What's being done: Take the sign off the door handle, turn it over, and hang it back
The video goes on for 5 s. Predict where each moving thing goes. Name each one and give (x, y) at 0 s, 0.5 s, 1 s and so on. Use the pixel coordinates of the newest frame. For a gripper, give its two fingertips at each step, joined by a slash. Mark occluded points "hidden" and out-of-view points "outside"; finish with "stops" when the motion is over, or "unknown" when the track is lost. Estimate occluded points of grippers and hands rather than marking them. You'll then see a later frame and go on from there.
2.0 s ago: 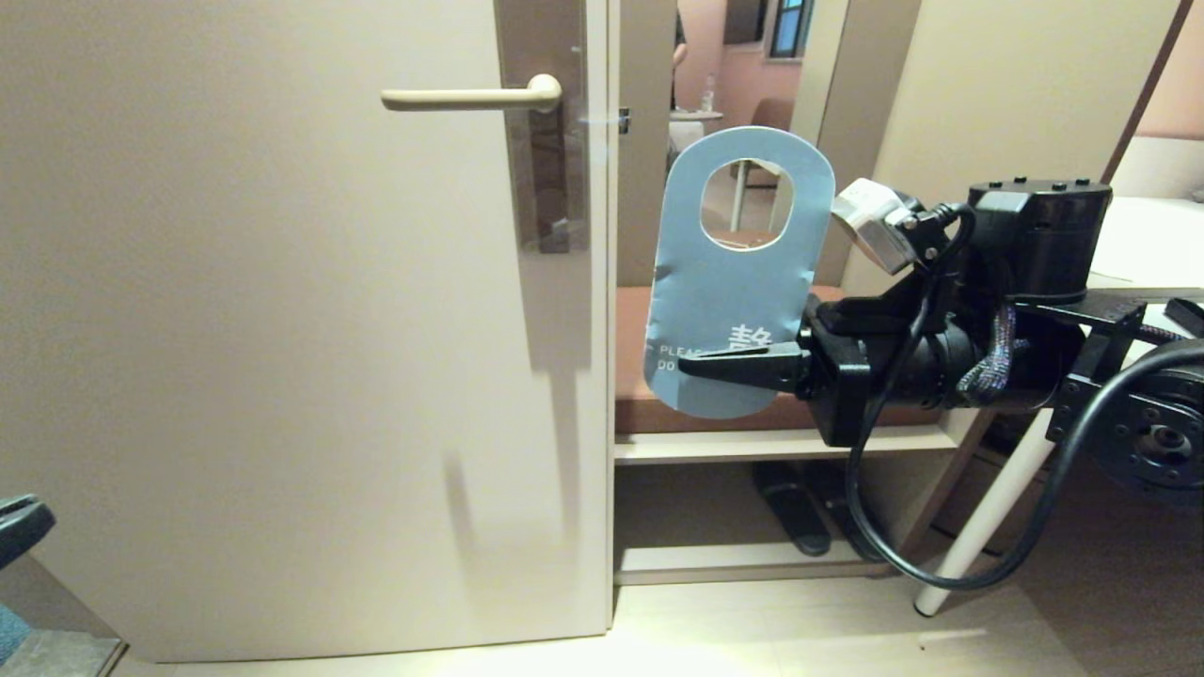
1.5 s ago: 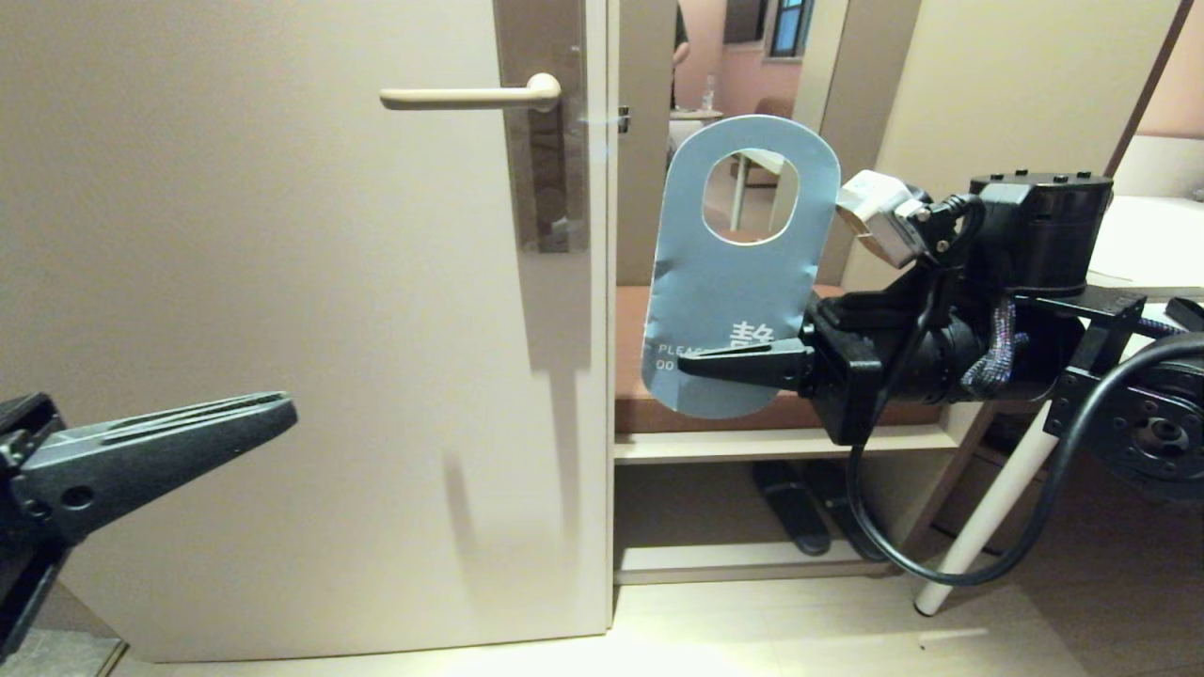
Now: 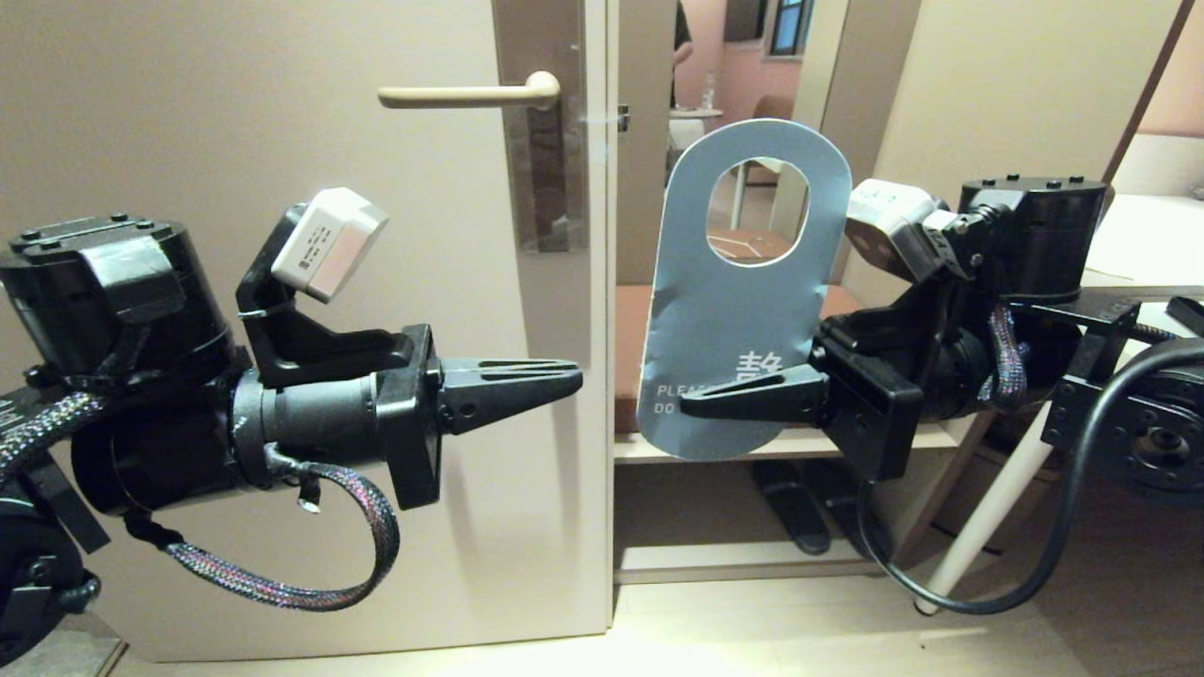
blue and white door sign: (745, 290) (739, 302) (732, 313) (716, 323) (701, 333) (688, 341) (685, 344) (682, 349) (665, 361) stops
robot's left gripper: (575, 381)/(576, 383) (579, 369)/(603, 405) (605, 342)/(651, 407) (625, 347)/(681, 429) (630, 352)/(690, 440) (630, 352)/(692, 441) (632, 354)/(694, 442) (635, 357)/(699, 447) (653, 380)/(680, 419) (671, 397)/(674, 400) (675, 397)/(677, 401)
robot's right gripper: (677, 400)/(676, 397) (677, 418)/(676, 415) (662, 434)/(661, 430) (644, 454)/(643, 449) (629, 467)/(627, 463) (619, 484)/(617, 479) (616, 488)/(614, 483) (616, 491)/(614, 486) (610, 497)/(608, 492) stops

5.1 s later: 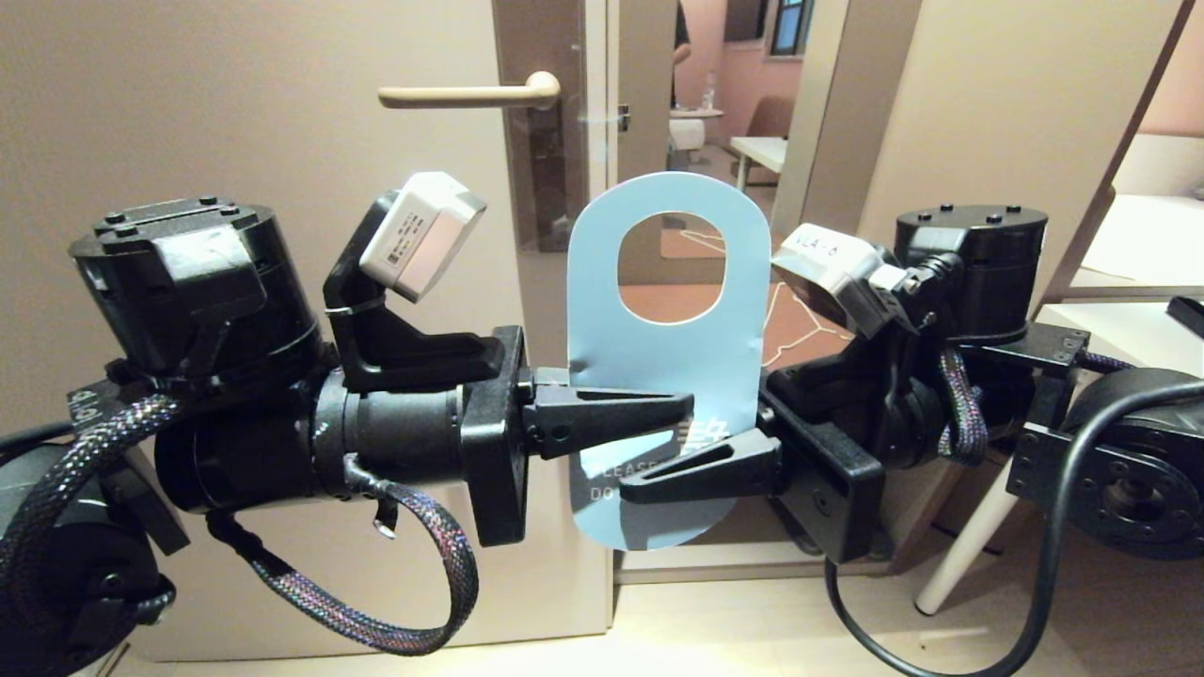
blue and white door sign: (668, 361) (664, 357) (660, 354) (658, 351) (650, 347) (628, 361) (603, 377) (540, 379) (447, 381) (418, 382) (419, 390)
robot's left gripper: (675, 397)/(677, 401) (674, 398)/(676, 400) (673, 395)/(675, 398) (672, 397)/(674, 400) (669, 395)/(671, 397) (650, 415)/(652, 418) (628, 421)/(630, 425) (574, 426)/(575, 429) (488, 420)/(489, 423) (457, 417)/(458, 420) (459, 424)/(460, 427)
robot's right gripper: (606, 501)/(604, 496) (607, 504)/(605, 499) (614, 525)/(596, 473) (639, 543)/(602, 434) (696, 488)/(664, 398) (766, 420)/(735, 345) (834, 386)/(812, 336) (860, 331)/(860, 330) (966, 286)/(968, 286) (1055, 422)/(1057, 422) (1099, 570)/(1100, 569)

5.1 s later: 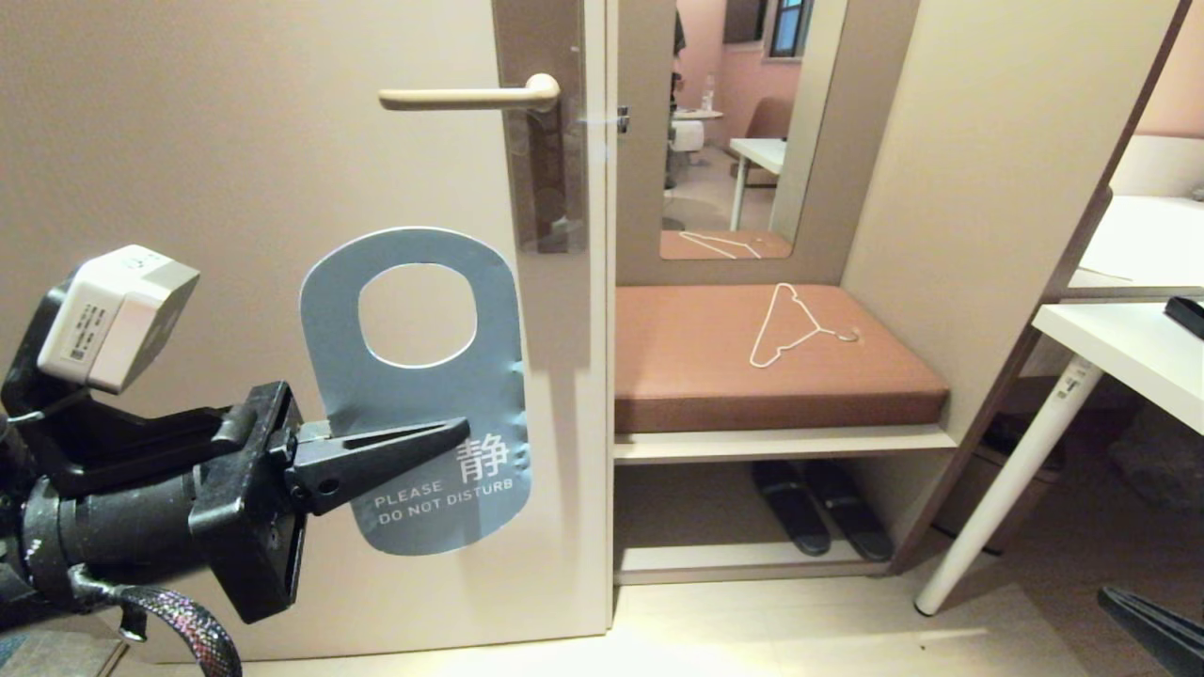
blue and white door sign: (419, 391) (430, 395) (425, 380) (402, 325) (383, 260) (348, 209) (307, 197) (312, 178) (335, 178) (352, 173) (374, 161)
robot's left gripper: (459, 425)/(461, 427) (468, 427)/(469, 429) (465, 414)/(466, 416) (442, 374)/(444, 375) (417, 275)/(419, 276) (385, 238)/(388, 238) (322, 242)/(325, 242) (333, 206)/(335, 206) (352, 200)/(354, 200) (369, 204)/(371, 204) (386, 188)/(388, 189)
robot's right gripper: (1106, 590)/(1108, 589) outside outside outside stops

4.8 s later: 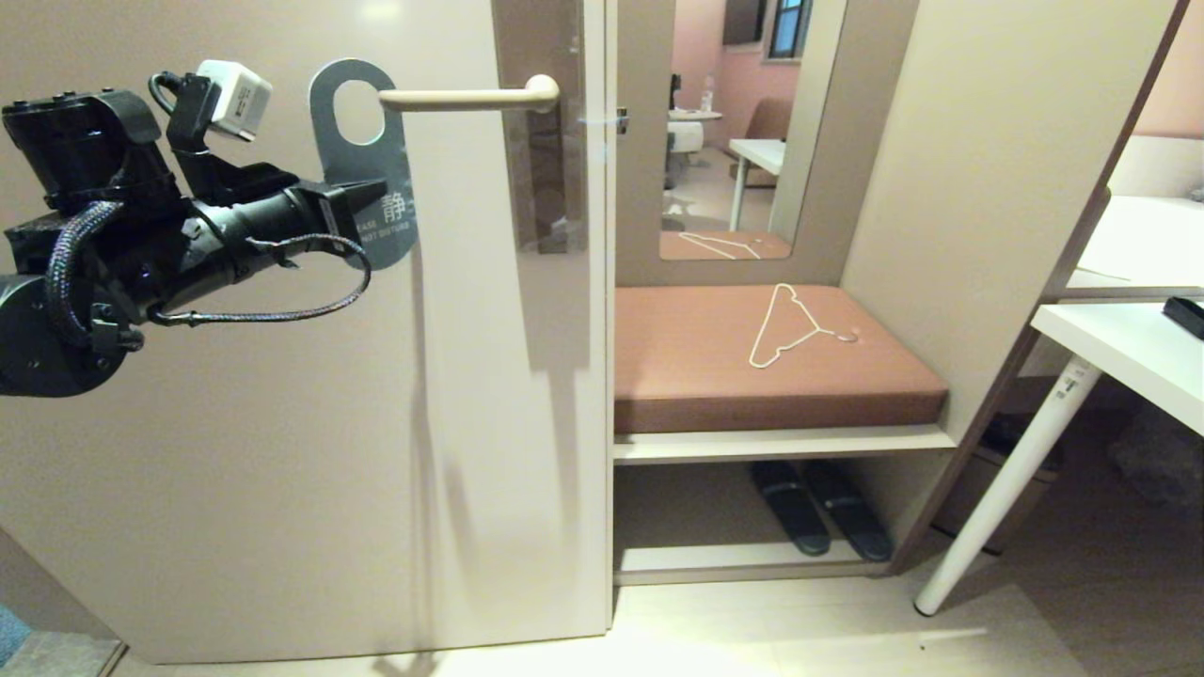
blue and white door sign: (363, 165) (391, 154) (420, 150) (455, 153) (488, 160) (509, 168) (517, 171) (521, 172) stops
robot's left gripper: (379, 190)/(381, 191) (406, 178)/(409, 179) (433, 178)/(436, 179) (472, 180)/(474, 180) (510, 188)/(512, 189) (539, 195)/(541, 196) (540, 197)/(543, 198) (522, 194)/(560, 210) (497, 194)/(565, 223) (412, 195)/(493, 227) (399, 180)/(471, 208)

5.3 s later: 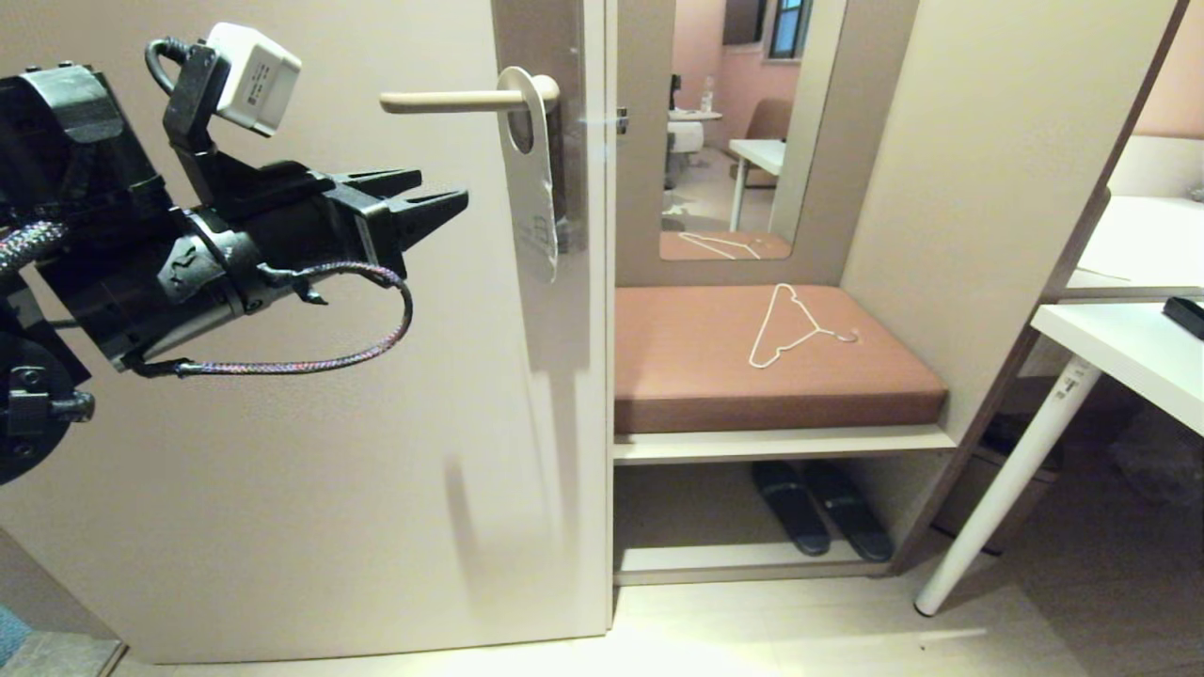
robot's left gripper: (420, 183)/(463, 200) (469, 198)/(471, 199) (535, 193)/(537, 194) (570, 199)/(571, 200) (576, 208)/(578, 209) (557, 231)/(558, 231) (428, 219)/(430, 220) (322, 232)/(324, 233) (281, 304)/(284, 304) (218, 397)/(220, 397) (166, 461)/(169, 462)

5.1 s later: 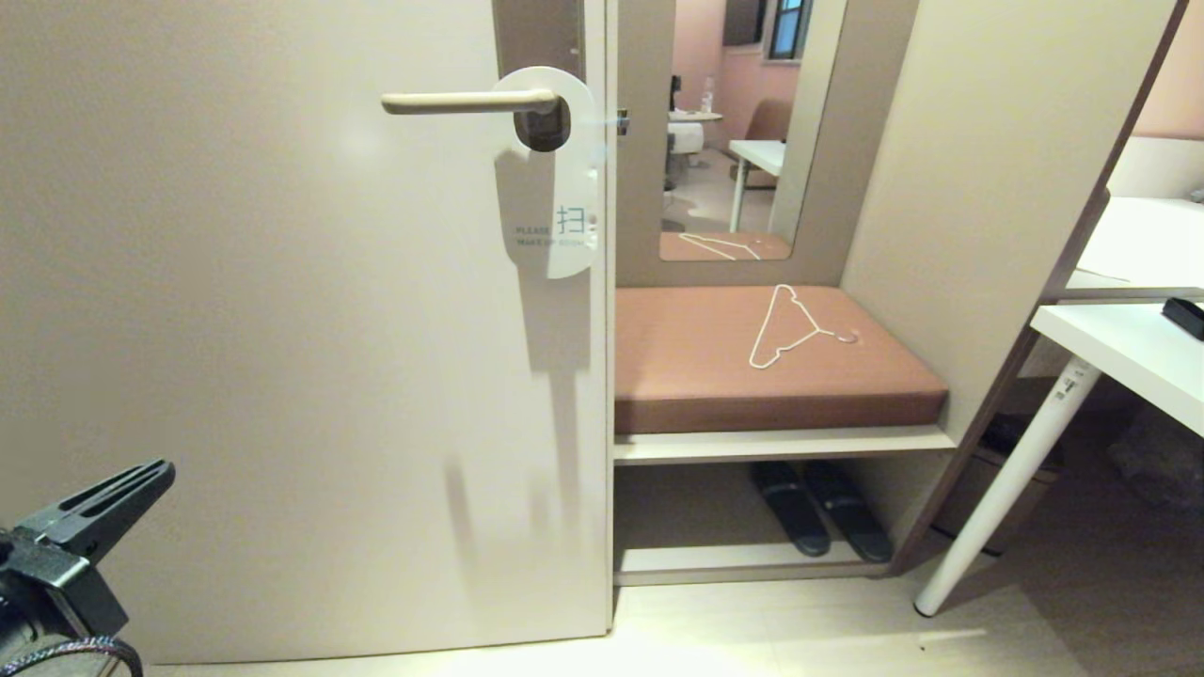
blue and white door sign: (547, 173) (547, 173) (547, 173) (547, 173) (547, 173) (547, 173) (547, 173) (547, 173) (551, 173) (608, 174) (674, 175)
robot's left gripper: (161, 472)/(164, 473) (136, 574)/(139, 575) outside outside outside outside stops

